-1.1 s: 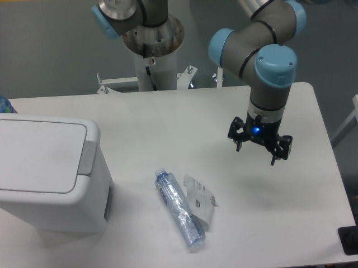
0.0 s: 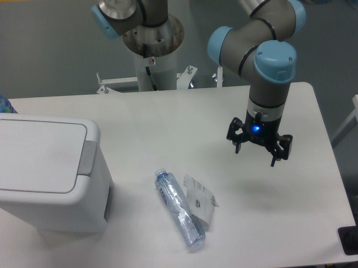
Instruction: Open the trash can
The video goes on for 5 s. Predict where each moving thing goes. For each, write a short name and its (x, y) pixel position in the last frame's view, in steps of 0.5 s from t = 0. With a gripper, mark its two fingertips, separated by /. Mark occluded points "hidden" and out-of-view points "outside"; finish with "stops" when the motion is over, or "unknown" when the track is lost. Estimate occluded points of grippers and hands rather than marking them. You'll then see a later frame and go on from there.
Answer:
gripper: (273, 163)/(240, 151) (260, 168)/(224, 159) (241, 176)/(201, 171) (222, 179)/(179, 180) (190, 176)/(145, 177) (162, 169)/(117, 168) (141, 168)/(97, 166) (139, 167)/(96, 165) (137, 167)/(94, 164) (135, 164)/(91, 162) (134, 166)/(90, 163)

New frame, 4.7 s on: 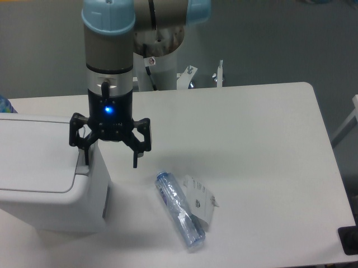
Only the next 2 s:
gripper: (134, 165)/(90, 162) (134, 166)/(91, 164) (134, 166)/(91, 163) (173, 171)/(131, 170) (261, 174)/(221, 174)

